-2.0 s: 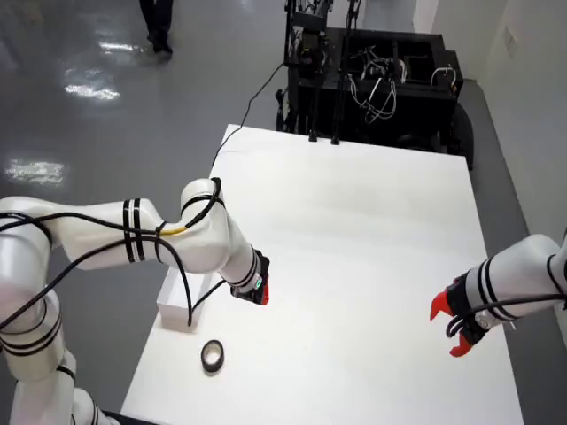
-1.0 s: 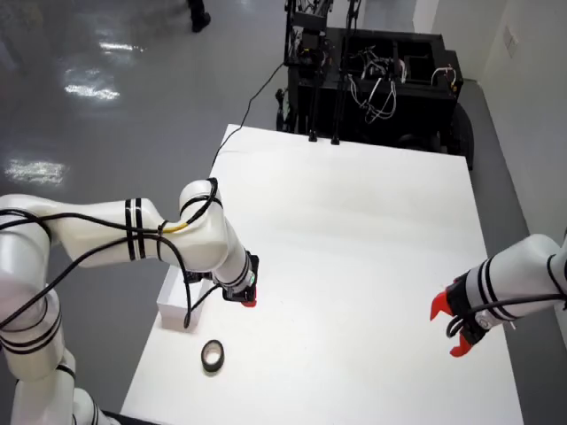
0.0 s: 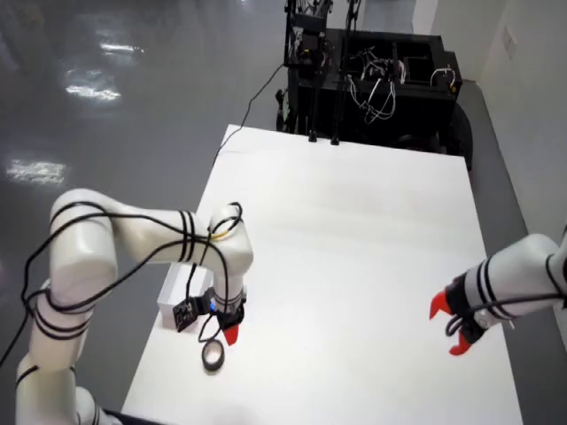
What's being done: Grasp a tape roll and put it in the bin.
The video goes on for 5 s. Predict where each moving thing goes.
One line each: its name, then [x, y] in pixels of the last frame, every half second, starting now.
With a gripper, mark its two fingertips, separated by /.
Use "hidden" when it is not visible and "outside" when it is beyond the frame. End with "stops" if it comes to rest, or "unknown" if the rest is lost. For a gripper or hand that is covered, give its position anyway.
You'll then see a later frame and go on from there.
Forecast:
black tape roll: [213, 356] [213, 356] [213, 356] [213, 356] [213, 356] [213, 356] [213, 355] [213, 352] [216, 341] [211, 304] [193, 267]
gripper: [224, 319]/[230, 343] [218, 335]/[226, 358] [215, 345]/[224, 368] [213, 349]/[222, 370] [211, 347]/[221, 368] [212, 346]/[222, 367] [215, 351]/[222, 366] [220, 360]/[221, 361] [223, 354]/[223, 354] [217, 316]/[217, 317] [198, 279]/[198, 280]

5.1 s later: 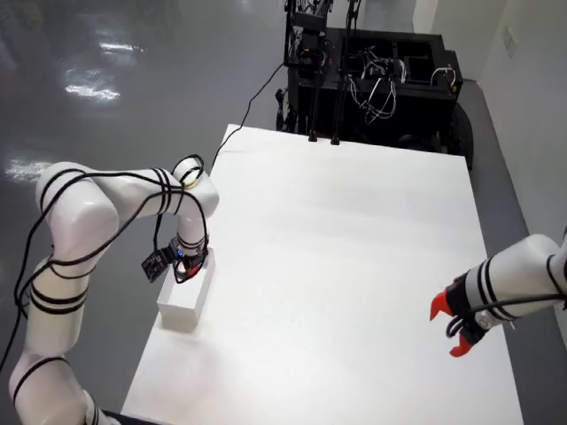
black tape roll: [189, 260] [179, 258] [182, 256] [185, 268] [188, 288] [189, 292] [189, 292] [189, 292] hidden hidden hidden
gripper: [193, 274]/[194, 275] [182, 270]/[182, 271] [184, 268]/[184, 269] [189, 269]/[189, 270] [190, 264]/[195, 279] [194, 270]/[194, 270] [218, 273]/[218, 273] [253, 306]/[253, 306] [274, 347]/[274, 347] [278, 346]/[278, 346] [282, 331]/[282, 331]

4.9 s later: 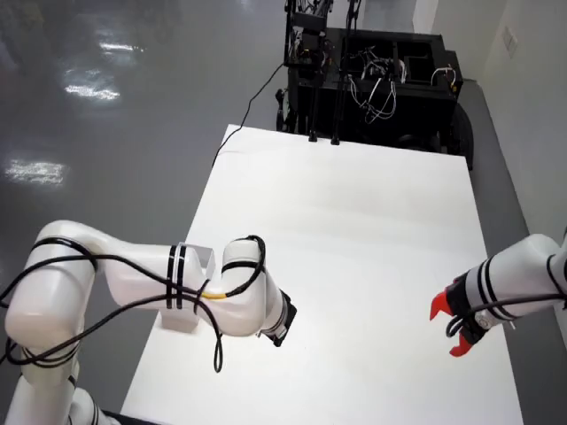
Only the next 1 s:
gripper: [281, 333]/[281, 333] [286, 330]/[286, 330] [286, 320]/[286, 320]

